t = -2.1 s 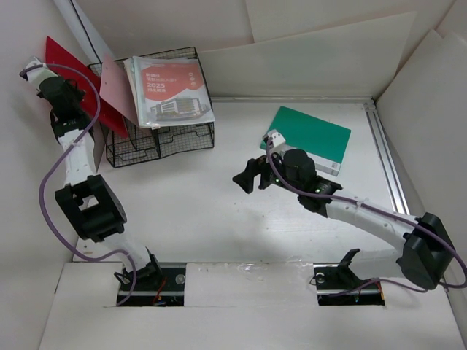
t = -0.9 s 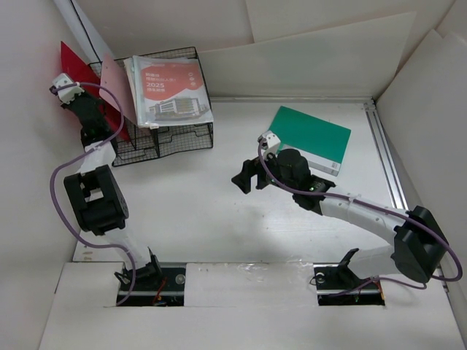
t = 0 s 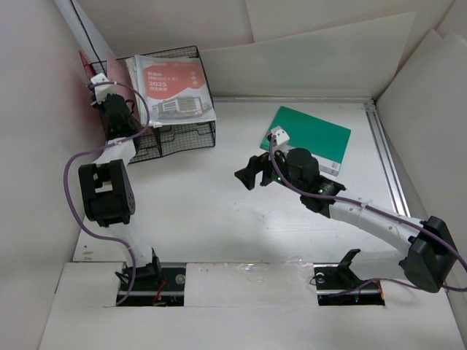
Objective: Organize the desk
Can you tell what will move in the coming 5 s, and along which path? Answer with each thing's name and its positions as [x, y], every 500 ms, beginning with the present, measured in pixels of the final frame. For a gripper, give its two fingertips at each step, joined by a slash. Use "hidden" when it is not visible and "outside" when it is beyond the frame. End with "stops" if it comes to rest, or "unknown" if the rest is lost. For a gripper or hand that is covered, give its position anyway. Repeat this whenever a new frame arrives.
green folder: [307, 139] [307, 139] [307, 139] [307, 139] [307, 139] [307, 139] [307, 139] [306, 138] [300, 141] [294, 146] [293, 146]
robot's left gripper: [99, 102]/[102, 100] [105, 114]/[122, 103] [87, 88]/[107, 71] [198, 64]/[212, 60] [268, 123]/[283, 122] [253, 141]/[268, 138] [258, 143]/[267, 141] [262, 143]/[264, 143] [257, 149]/[258, 149] [254, 156]/[255, 155] [259, 145]/[261, 145]
robot's right gripper: [235, 173]/[253, 162] [235, 172]/[253, 162] [237, 169]/[256, 159] [287, 146]/[287, 146] [344, 144]/[357, 161] [340, 155]/[349, 172] [338, 157]/[344, 172] [337, 156]/[343, 172] [343, 154]/[350, 171] [332, 158]/[340, 173] [316, 150]/[330, 162]

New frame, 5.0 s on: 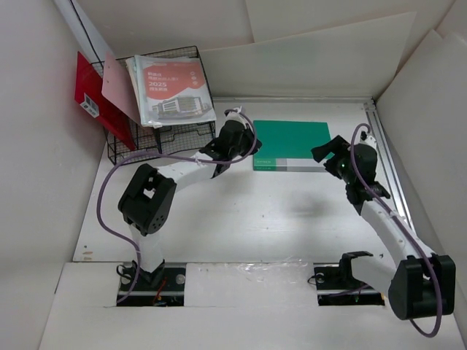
green folder: [293, 146] [293, 146] [295, 145] [292, 143] [284, 141] [281, 138] [280, 136] [276, 132] [262, 121] [262, 111] [277, 108]
robot's left gripper: [259, 143]/[261, 143] [251, 163]/[258, 162] [255, 163]/[261, 162] [257, 164]/[258, 164] [253, 151]/[255, 151] [253, 143]/[255, 143] [253, 139]/[254, 139] [253, 134]/[255, 134] [253, 128]/[255, 127] [253, 123]/[254, 122] [231, 113]/[244, 111]
robot's right gripper: [314, 149]/[329, 160] [317, 155]/[330, 167] [311, 156]/[325, 167] [301, 160]/[316, 171] [273, 170]/[297, 170] [267, 176]/[291, 167] [270, 153]/[295, 144] [260, 158]/[284, 148] [264, 148]/[287, 139] [275, 136]/[277, 135] [288, 136]/[291, 136]

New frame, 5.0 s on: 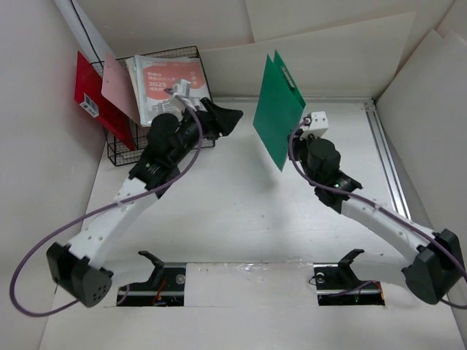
green folder: [278, 108] [263, 76] [241, 85] [235, 92] [227, 109] [234, 136] [236, 156] [244, 164] [243, 173] [239, 169] [221, 140]
robot's left gripper: [227, 113]/[240, 111] [155, 148]/[163, 139] [157, 155]/[164, 147] [153, 134]/[168, 122] [197, 140]/[211, 139] [200, 132]/[215, 129] [208, 141]/[225, 134] [215, 144]/[233, 137] [215, 143]/[232, 137] [222, 142]/[225, 141] [212, 119]/[215, 118]
robot's right gripper: [289, 135]/[293, 135] [279, 114]/[282, 113] [261, 124]/[264, 122] [248, 132]/[251, 130] [249, 139]/[253, 138] [254, 167]/[257, 166] [255, 183]/[259, 182] [254, 198]/[257, 197] [247, 199]/[250, 197] [244, 199]/[247, 198] [255, 184]/[284, 176]

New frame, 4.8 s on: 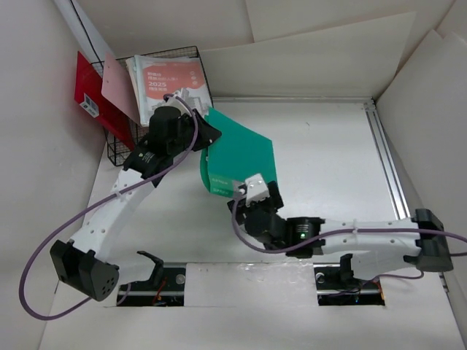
green folder: [239, 155] [189, 114] [143, 76] [127, 86] [109, 75] [84, 76] [101, 77] [124, 97] [130, 95] [127, 89] [126, 83]
robot's left gripper: [217, 133]/[220, 132] [187, 79]/[190, 78] [127, 51]/[131, 48] [78, 68]/[81, 64] [68, 37]/[73, 34] [45, 35]/[50, 32] [69, 38]/[73, 36] [109, 74]/[113, 73] [113, 58]/[117, 57] [112, 47]/[116, 46] [109, 41]/[113, 39]
robot's right gripper: [238, 198]/[262, 186] [289, 171]/[315, 171] [261, 189]/[290, 185] [260, 190]/[288, 185] [258, 191]/[286, 186] [258, 191]/[285, 186] [256, 192]/[283, 186] [255, 192]/[281, 187] [251, 192]/[279, 187] [249, 192]/[276, 187] [248, 191]/[275, 185]

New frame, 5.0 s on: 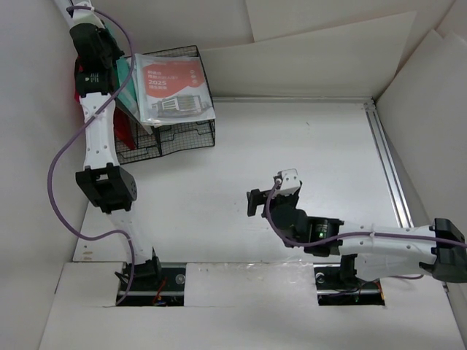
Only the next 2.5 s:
robot's left gripper: [109, 41]/[113, 39] [110, 38]/[113, 37] [116, 56]/[120, 54] [101, 63]/[125, 48] [88, 50]/[111, 26] [151, 134]/[169, 122]
robot's right gripper: [248, 191]/[275, 185] [247, 191]/[274, 186] [246, 192]/[272, 186] [246, 191]/[272, 186] [252, 187]/[279, 183] [258, 184]/[286, 183]

